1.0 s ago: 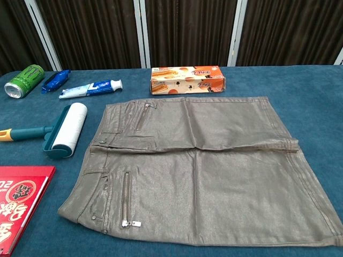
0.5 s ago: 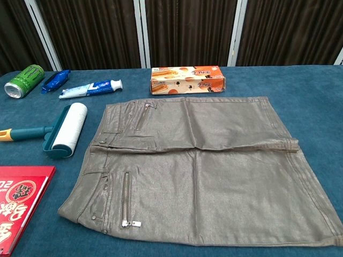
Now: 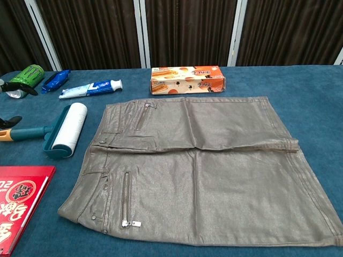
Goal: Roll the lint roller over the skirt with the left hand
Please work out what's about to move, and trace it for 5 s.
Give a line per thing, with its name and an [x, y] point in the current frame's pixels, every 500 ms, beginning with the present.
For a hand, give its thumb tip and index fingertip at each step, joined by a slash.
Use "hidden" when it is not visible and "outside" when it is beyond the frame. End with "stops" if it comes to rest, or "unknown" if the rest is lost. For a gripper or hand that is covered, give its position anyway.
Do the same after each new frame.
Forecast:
teal lint roller: [55, 131] [55, 131] [55, 131] [56, 131] [58, 123] [81, 92] [145, 99] [183, 133] [150, 136] [110, 124] [147, 136]
left robot hand: [21, 117]/[38, 95] [38, 132]/[50, 115] [36, 136]/[42, 123] [42, 133]/[34, 127] [43, 125]/[32, 119] [63, 90]/[54, 81] [128, 89]/[121, 78] [165, 118]/[167, 110] [133, 123]/[133, 115] [94, 113]/[95, 106] [129, 122]/[131, 114]

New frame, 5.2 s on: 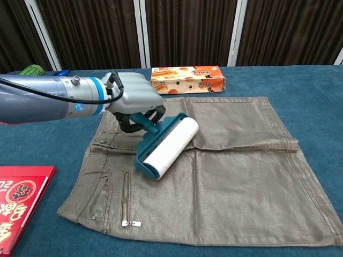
teal lint roller: [162, 141] [193, 159] [179, 158] [142, 144] [150, 149] [171, 161] [158, 157] [115, 140] [78, 133] [52, 133] [48, 137]
left robot hand: [144, 126]/[146, 117] [175, 138]/[180, 131] [161, 137]/[167, 131] [125, 128]/[130, 122] [131, 132]/[137, 126] [151, 141]/[158, 134] [137, 140]/[144, 133] [94, 130]/[99, 122] [59, 126]/[63, 118] [28, 124]/[37, 108] [0, 113]/[25, 58]

